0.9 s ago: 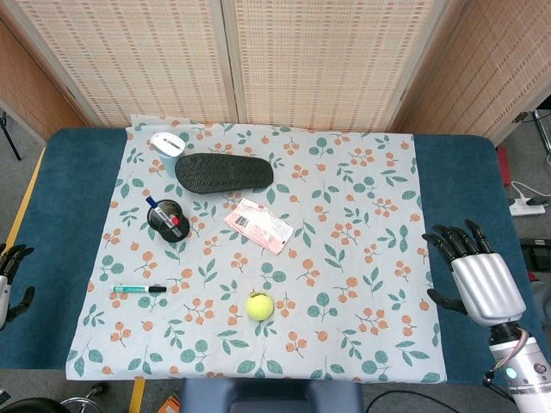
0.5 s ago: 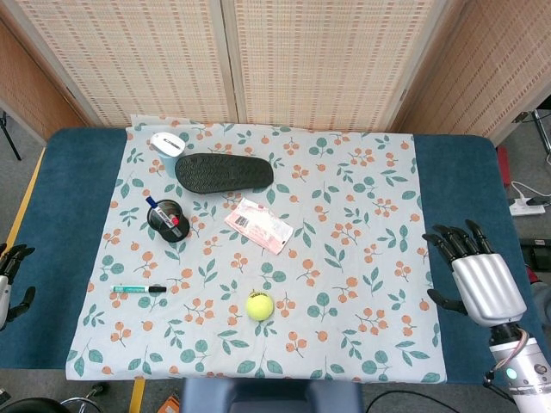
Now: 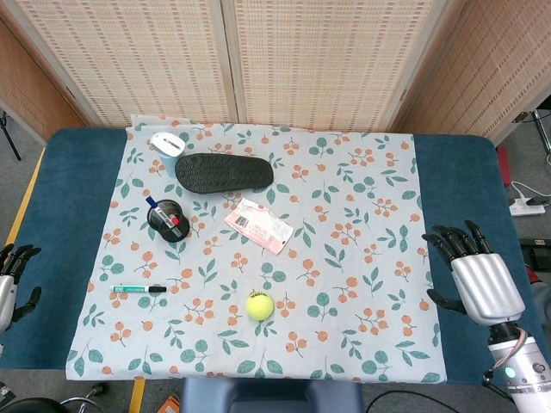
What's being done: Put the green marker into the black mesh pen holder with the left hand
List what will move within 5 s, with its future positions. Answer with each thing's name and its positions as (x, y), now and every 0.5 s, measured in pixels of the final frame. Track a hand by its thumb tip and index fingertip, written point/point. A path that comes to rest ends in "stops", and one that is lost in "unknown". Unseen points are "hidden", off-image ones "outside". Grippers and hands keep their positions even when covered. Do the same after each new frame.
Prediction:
green marker with black cap: (139, 289) (139, 289) (139, 289) (139, 289) (139, 289) (139, 290) (138, 294) (136, 295) (127, 283) (94, 237) (143, 213)
left robot hand: (39, 287)/(40, 249) (114, 287)/(121, 250) (144, 290)/(152, 259) (145, 288)/(153, 267) (143, 294)/(150, 273) (146, 299)/(153, 279) (149, 298)/(153, 286) (147, 296)/(150, 288) (138, 284)/(141, 275) (102, 239)/(105, 230) (145, 218)/(151, 200)

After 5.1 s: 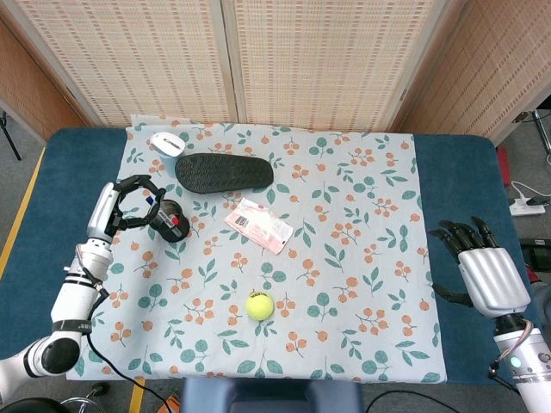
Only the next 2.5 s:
green marker with black cap: (153, 208) (158, 190) (162, 200) (163, 204) (164, 210) (165, 211)
left robot hand: (153, 214)/(160, 194) (157, 195)/(163, 178) (161, 203)/(166, 185) (161, 202)/(167, 184) (157, 199)/(162, 175) (150, 197)/(156, 169)

